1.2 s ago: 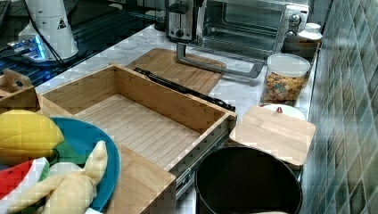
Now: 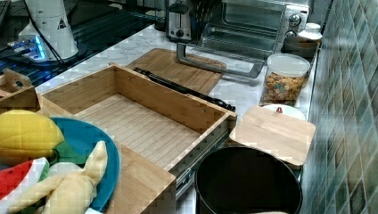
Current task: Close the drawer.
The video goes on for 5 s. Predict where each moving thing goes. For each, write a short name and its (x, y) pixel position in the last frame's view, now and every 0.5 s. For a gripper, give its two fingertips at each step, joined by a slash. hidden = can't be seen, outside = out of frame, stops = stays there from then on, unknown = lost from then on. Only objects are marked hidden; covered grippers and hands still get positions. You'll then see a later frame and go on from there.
wooden drawer with black handle: (138, 118) (138, 118) (138, 118) (135, 121) (129, 125) (105, 141) (86, 154) (72, 163) (64, 169) stops
black robot gripper: (197, 39)/(200, 40) (196, 59)/(200, 60) (196, 80)/(200, 81) (191, 91)/(195, 93) (182, 97)/(186, 98) (162, 112)/(166, 113) (145, 124)/(149, 125) (132, 132)/(136, 133) (125, 137)/(129, 138) stops

